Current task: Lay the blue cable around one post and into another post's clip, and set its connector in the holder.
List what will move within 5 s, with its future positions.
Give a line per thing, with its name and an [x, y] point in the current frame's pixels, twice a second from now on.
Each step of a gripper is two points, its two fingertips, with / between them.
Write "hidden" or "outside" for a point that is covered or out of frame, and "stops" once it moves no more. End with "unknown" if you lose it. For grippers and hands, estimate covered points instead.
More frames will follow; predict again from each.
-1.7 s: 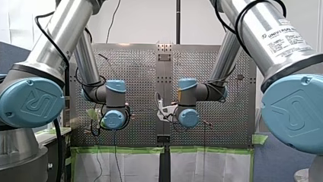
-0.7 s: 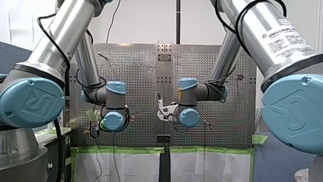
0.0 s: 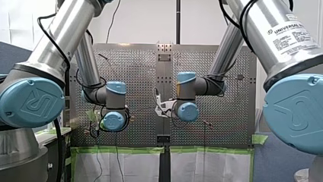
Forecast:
blue cable: [132, 125] [132, 125] [129, 120] [126, 110] [121, 102] [117, 97] [116, 94] [115, 91] [113, 88] [111, 87] [108, 85]
left gripper: [126, 110]/[126, 115] [126, 110]/[126, 115] [122, 104]/[122, 109] [117, 93]/[117, 98] [112, 80]/[112, 84] [109, 66]/[109, 70] [109, 58]/[109, 62] [108, 50]/[108, 54] [105, 45]/[105, 50] [101, 42]/[101, 47] [97, 40]/[97, 44]
right gripper: [181, 107]/[181, 110] [181, 106]/[181, 109] [179, 94]/[179, 97] [177, 72]/[177, 75] [173, 57]/[173, 60] [167, 55]/[167, 58] [166, 53]/[166, 56] [164, 51]/[164, 54] [162, 51]/[162, 54] [159, 52]/[159, 55] [157, 53]/[157, 56]

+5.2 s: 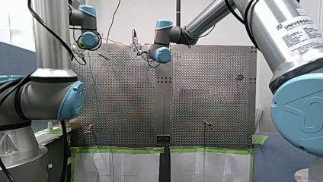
blue cable: [106, 84] [103, 89] [101, 91] [104, 93] [109, 92] [116, 90] [123, 89] [129, 90] [135, 97] [143, 102] [146, 102]
left gripper: [95, 39]/[95, 43] [89, 47]/[89, 51] [90, 53]/[90, 58] [93, 56]/[93, 61] [94, 57]/[94, 61] stops
right gripper: [155, 53]/[155, 56] [154, 54]/[154, 57] [158, 56]/[158, 59] [166, 62]/[166, 65] [177, 72]/[177, 75] [191, 82]/[191, 85] [205, 92]/[205, 95] [215, 103]/[215, 106] [220, 116]/[220, 119] [224, 128]/[224, 131] [232, 128]/[232, 131]

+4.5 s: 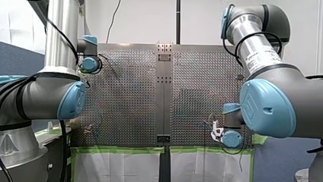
blue cable: [143, 102] [146, 102] [148, 104] [145, 110] [143, 114] [141, 116] stops
left gripper: [96, 57]/[96, 61] [96, 57]/[96, 61] [96, 57]/[96, 61] [96, 57]/[96, 62] [97, 57]/[97, 65] [96, 57]/[96, 68] [95, 57]/[95, 70] [92, 56]/[92, 69] [91, 47]/[90, 60] [92, 38]/[91, 49] [95, 30]/[93, 38]
right gripper: [224, 128]/[224, 131] [232, 128]/[232, 131] [238, 127]/[238, 130] [231, 127]/[231, 130] [226, 127]/[226, 130] [221, 127]/[221, 130] [216, 126]/[216, 129] [211, 125]/[211, 128] [209, 125]/[209, 128] [212, 125]/[212, 128] [217, 126]/[217, 129]

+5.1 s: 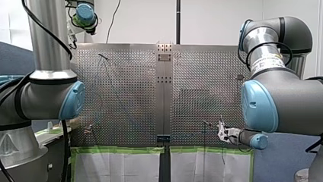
left gripper: [95, 28]/[93, 35] [98, 35]/[96, 43] [98, 36]/[97, 44] [99, 37]/[98, 45] [99, 37]/[98, 45] [99, 37]/[97, 45] [99, 37]/[97, 45] [99, 37]/[97, 45] [99, 37]/[97, 45] [103, 38]/[101, 47] [114, 34]/[111, 44]

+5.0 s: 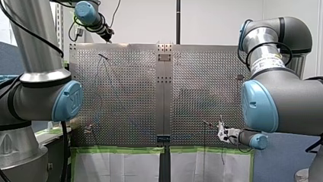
left gripper: [113, 33]/[111, 43] [127, 45]/[124, 55] [133, 70]/[131, 79] [140, 80]/[139, 89] [150, 90]/[149, 100] [167, 93]/[166, 104] [183, 95]/[183, 107] [196, 99]/[197, 111] [187, 116]/[189, 127] [193, 128]/[194, 139] [193, 132]/[194, 144]
right gripper: [219, 126]/[219, 129] [219, 126]/[219, 129] [219, 126]/[219, 129] [219, 126]/[219, 129] [219, 126]/[219, 129] [220, 126]/[220, 129] [223, 127]/[223, 130] [226, 127]/[226, 130] stops

